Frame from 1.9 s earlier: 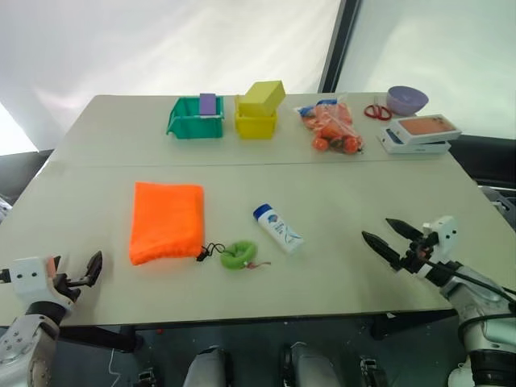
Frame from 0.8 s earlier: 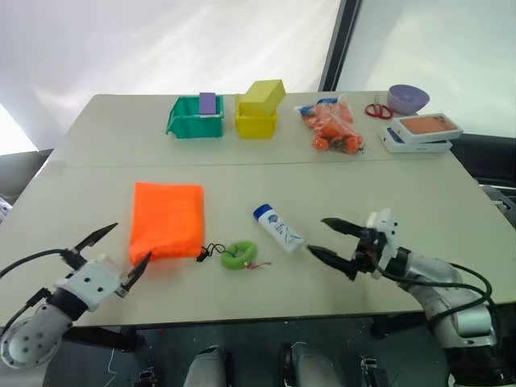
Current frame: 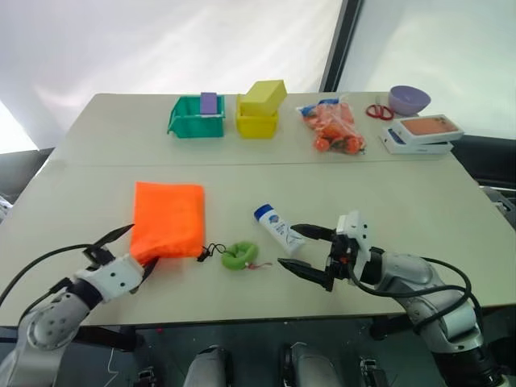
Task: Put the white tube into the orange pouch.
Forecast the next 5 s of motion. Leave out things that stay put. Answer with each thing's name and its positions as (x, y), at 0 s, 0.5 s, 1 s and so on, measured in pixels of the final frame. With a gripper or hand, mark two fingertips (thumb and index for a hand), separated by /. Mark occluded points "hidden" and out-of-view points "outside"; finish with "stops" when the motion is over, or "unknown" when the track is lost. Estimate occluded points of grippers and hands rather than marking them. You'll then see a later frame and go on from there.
white tube with blue cap: (279, 228) (282, 228) (282, 228) (283, 226) (268, 231) (255, 232) (235, 237) (213, 226) (193, 216) (223, 208) (215, 209)
orange drawstring pouch: (168, 222) (172, 218) (174, 216) (177, 215) (196, 202) (199, 208) (198, 209) (188, 206) (183, 200) (190, 202) (194, 210)
green ring: (239, 255) (241, 254) (242, 254) (242, 254) (242, 254) (241, 253) (239, 253) (212, 242) (196, 232) (207, 226) (211, 233)
left gripper: (135, 223)/(159, 257) (157, 231)/(158, 245) (168, 232)/(166, 242) (174, 227)/(172, 237) (215, 188)/(215, 196) (207, 195)/(210, 201) (204, 207)/(207, 213) (208, 222)/(211, 226) (193, 226)/(197, 229) (200, 213)/(203, 216) (216, 217)/(220, 220)
right gripper: (277, 259)/(290, 227) (282, 254)/(298, 226) (280, 248)/(301, 227) (284, 240)/(300, 228) (275, 248)/(288, 233) (263, 249)/(276, 233) (242, 252)/(255, 235) (218, 239)/(230, 223) (197, 231)/(210, 217) (228, 219)/(241, 208) (217, 223)/(230, 210)

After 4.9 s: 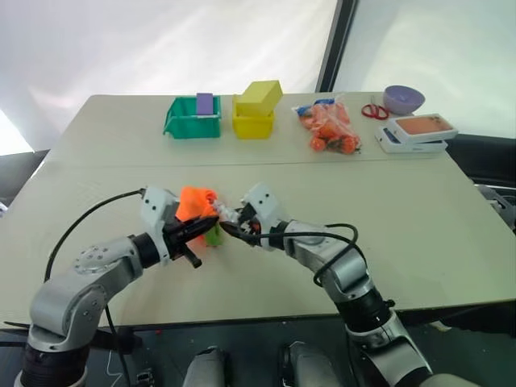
white tube with blue cap: (217, 209) (210, 210) (238, 233) (231, 239) (207, 248) (202, 252) (200, 250) (200, 245) (195, 241) (195, 235) (198, 228)
orange drawstring pouch: (194, 210) (191, 212) (186, 217) (181, 219) (175, 219) (174, 222) (174, 224) (173, 225) (174, 221) (173, 217) (169, 221)
green ring: (211, 232) (211, 235) (219, 243) (223, 259) (222, 260) hidden hidden (221, 260) (221, 260) (221, 260) (216, 259)
left gripper: (216, 215)/(219, 218) (218, 224)/(221, 227) (195, 213)/(198, 215) (177, 208)/(180, 210) (174, 216)/(177, 218) (165, 225)/(168, 226) (160, 228)/(164, 229) (159, 227)/(162, 228) (163, 223)/(166, 225) (172, 222)/(175, 224) (179, 226)/(182, 228)
right gripper: (218, 223)/(231, 210) (213, 227)/(223, 210) (245, 248)/(256, 229) (240, 255)/(251, 235) (218, 261)/(230, 240) (213, 265)/(224, 244) (211, 264)/(222, 243) (211, 258)/(222, 238) (205, 255)/(217, 236) (202, 249)/(216, 231) (201, 239)/(216, 224)

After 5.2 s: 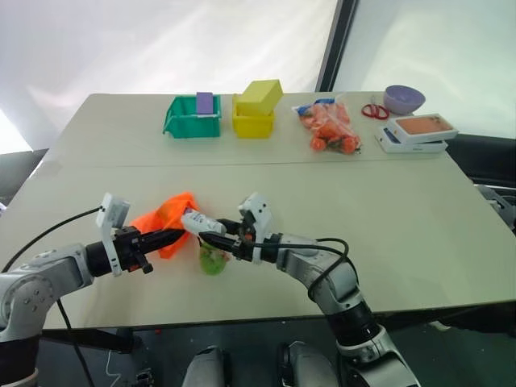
white tube with blue cap: (199, 223) (194, 221) (184, 226) (172, 230) (168, 231) (165, 231) (160, 232) hidden hidden hidden hidden
orange drawstring pouch: (166, 225) (171, 230) (168, 231) (166, 233) (165, 233) (163, 234) (160, 235) (167, 236) (175, 237) (184, 238) (186, 236)
green ring: (212, 259) (211, 260) (212, 251) (212, 239) (212, 234) hidden (211, 235) (236, 233) (268, 230) (299, 227) (297, 227)
left gripper: (182, 229)/(185, 231) (198, 238)/(202, 241) (189, 240)/(192, 243) (178, 238)/(182, 241) (171, 236)/(174, 239) (166, 239)/(169, 242) (152, 235)/(155, 237) (175, 226)/(180, 234) (197, 215)/(206, 230) (219, 205)/(231, 226) (249, 215)/(249, 242)
right gripper: (198, 234)/(214, 220) (198, 235)/(207, 218) (197, 240)/(206, 223) (199, 242)/(207, 228) (193, 239)/(196, 235) (179, 233)/(183, 229) (206, 249)/(214, 227) (226, 246)/(238, 227) (259, 238)/(269, 226) (292, 231)/(300, 224) (290, 231)/(298, 224)

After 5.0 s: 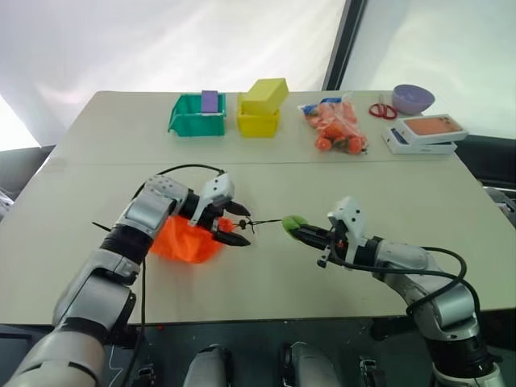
orange drawstring pouch: (186, 236) (187, 236) (186, 235) (187, 236) (188, 236) (189, 235) (190, 233) (189, 233) (184, 233) (170, 240) (160, 239)
green ring: (297, 227) (295, 225) (294, 223) (294, 223) (296, 221) (298, 223) (298, 222) (298, 221) (298, 219) (299, 216) (280, 225)
left gripper: (251, 215)/(251, 244) (252, 222)/(250, 239) (250, 218)/(247, 234) (246, 211)/(247, 237) (247, 204)/(250, 233) (252, 204)/(253, 233) (257, 203)/(255, 234) (254, 208)/(252, 232) (246, 224)/(245, 234) (228, 237)/(228, 255) (210, 226)/(215, 257)
right gripper: (289, 231)/(298, 224) (288, 231)/(297, 224) (287, 227)/(296, 220) (287, 227)/(296, 221) (291, 224)/(301, 217) (293, 225)/(304, 218) (293, 223)/(304, 217) (294, 222)/(304, 216) (296, 219)/(307, 213) (302, 214)/(310, 209) (300, 214)/(309, 207)

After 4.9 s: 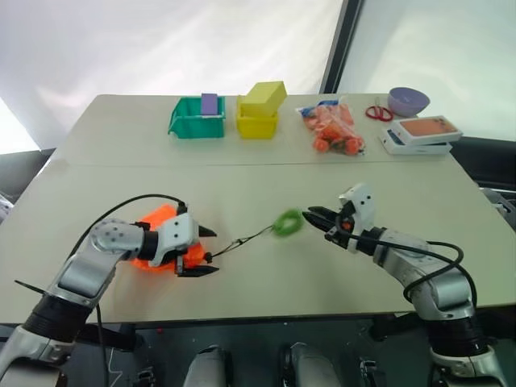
orange drawstring pouch: (164, 241) (149, 232) (156, 253) (168, 260) (168, 260) (169, 261) (169, 262) (157, 258) (153, 258) (157, 260) (161, 263)
green ring: (288, 223) (258, 230) (256, 231) (256, 231) (256, 231) (256, 231) (256, 231) (249, 233) (244, 236) stops
left gripper: (218, 235)/(220, 269) (188, 202)/(201, 225) (210, 242)/(217, 267) (233, 233)/(239, 246) (228, 228)/(236, 246) (224, 224)/(233, 247) (221, 227)/(228, 243) (190, 221)/(201, 237) (182, 217)/(196, 238) (194, 222)/(206, 240) (205, 232)/(210, 243)
right gripper: (302, 212)/(308, 208) (294, 221)/(313, 205) (288, 223)/(306, 206) (287, 222)/(306, 206) (282, 226)/(300, 210) (277, 230)/(294, 213) (275, 233)/(292, 214) (280, 234)/(296, 216) stops
human hand: outside outside outside outside outside outside (510, 131)/(491, 135) (513, 148)/(502, 153) outside outside outside

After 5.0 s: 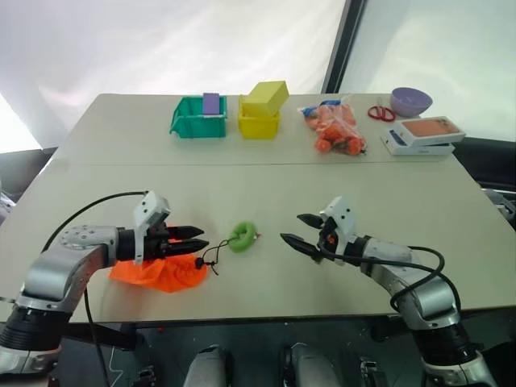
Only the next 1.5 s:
orange drawstring pouch: (161, 263) (165, 260) (173, 251) (181, 260)
left gripper: (205, 232)/(210, 243) (214, 203)/(219, 216) (210, 176)/(218, 189) (200, 169)/(211, 175)

